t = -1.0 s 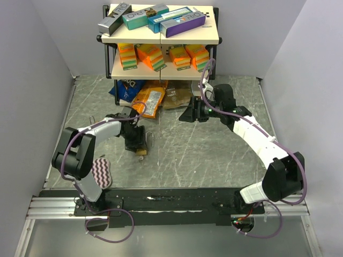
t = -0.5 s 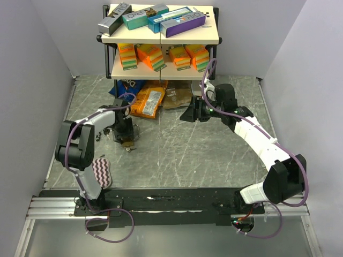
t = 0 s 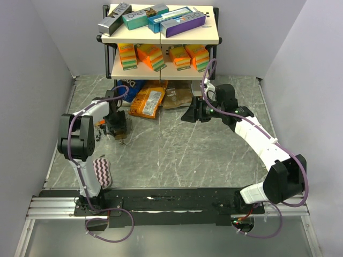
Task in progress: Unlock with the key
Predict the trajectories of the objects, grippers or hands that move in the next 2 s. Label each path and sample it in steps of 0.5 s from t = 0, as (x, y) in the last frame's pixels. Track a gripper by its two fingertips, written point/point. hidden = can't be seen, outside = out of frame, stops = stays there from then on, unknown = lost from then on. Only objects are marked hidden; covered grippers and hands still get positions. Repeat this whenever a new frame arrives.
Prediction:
robot's left gripper: (116, 136)/(125, 134) (115, 134)/(125, 132) (112, 131)/(127, 127) (107, 105)/(124, 100) (88, 85)/(107, 80)
robot's right gripper: (182, 118)/(190, 118) (183, 118)/(191, 118) (187, 116)/(196, 115) (207, 108)/(217, 109) (217, 106)/(230, 106)

